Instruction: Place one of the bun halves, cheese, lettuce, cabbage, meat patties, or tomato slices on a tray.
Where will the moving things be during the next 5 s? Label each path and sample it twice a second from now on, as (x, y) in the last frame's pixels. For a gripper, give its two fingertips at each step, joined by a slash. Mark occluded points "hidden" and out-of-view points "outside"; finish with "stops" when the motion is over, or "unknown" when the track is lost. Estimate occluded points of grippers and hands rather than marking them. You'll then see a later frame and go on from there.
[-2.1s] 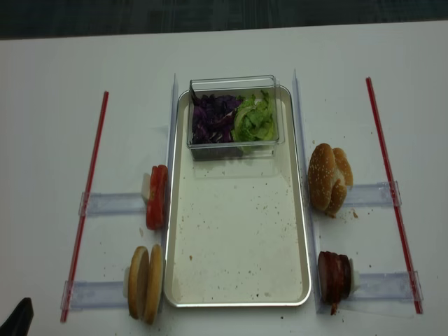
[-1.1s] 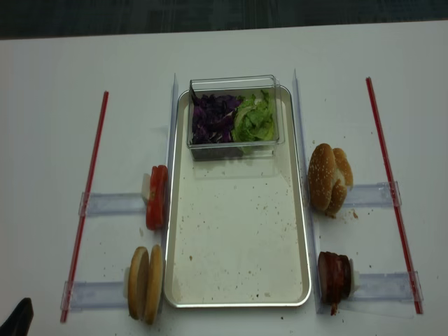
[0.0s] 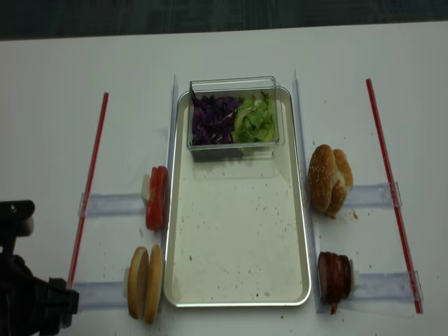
plain bottom bun half: (153, 284) (153, 284) (153, 284) (153, 284) (153, 284) (153, 284) (153, 284) (154, 276) (155, 266) (156, 256) (160, 232)
black robot gripper: (18, 315)/(64, 321) (18, 313)/(66, 318) (27, 300)/(73, 303) (70, 303)/(108, 307) (113, 306)/(143, 311) (139, 292)/(171, 296) (146, 293)/(179, 297) (147, 278)/(173, 281) (147, 259)/(165, 261) (148, 239)/(158, 241) (151, 217)/(163, 218)

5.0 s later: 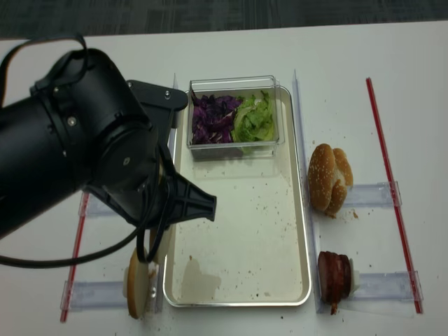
plain bottom bun half: (160, 232) (158, 218) (158, 197) (186, 190) (214, 184) (240, 185) (247, 197) (247, 215) (245, 222) stops
black robot gripper: (151, 217)/(163, 218) (150, 204)/(161, 206) (150, 183)/(161, 184) (179, 181)/(188, 181) (208, 179)/(215, 178) (233, 181)/(240, 180) (240, 195)/(247, 194) (231, 210)/(249, 209) (211, 214)/(249, 213) (208, 212)/(249, 212) (208, 195)/(251, 195)

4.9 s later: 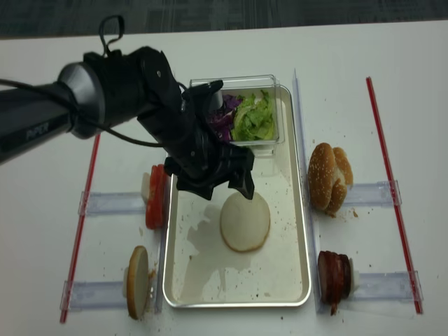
black robot gripper: (209, 199)/(251, 199) (198, 189)/(243, 191) (168, 189)/(214, 198) (124, 188)/(172, 199) (81, 182)/(130, 185) (43, 185)/(91, 184) (28, 228)/(69, 234) (13, 272)/(47, 284) (2, 307)/(28, 322) (14, 298)/(26, 303) (17, 296)/(22, 296)

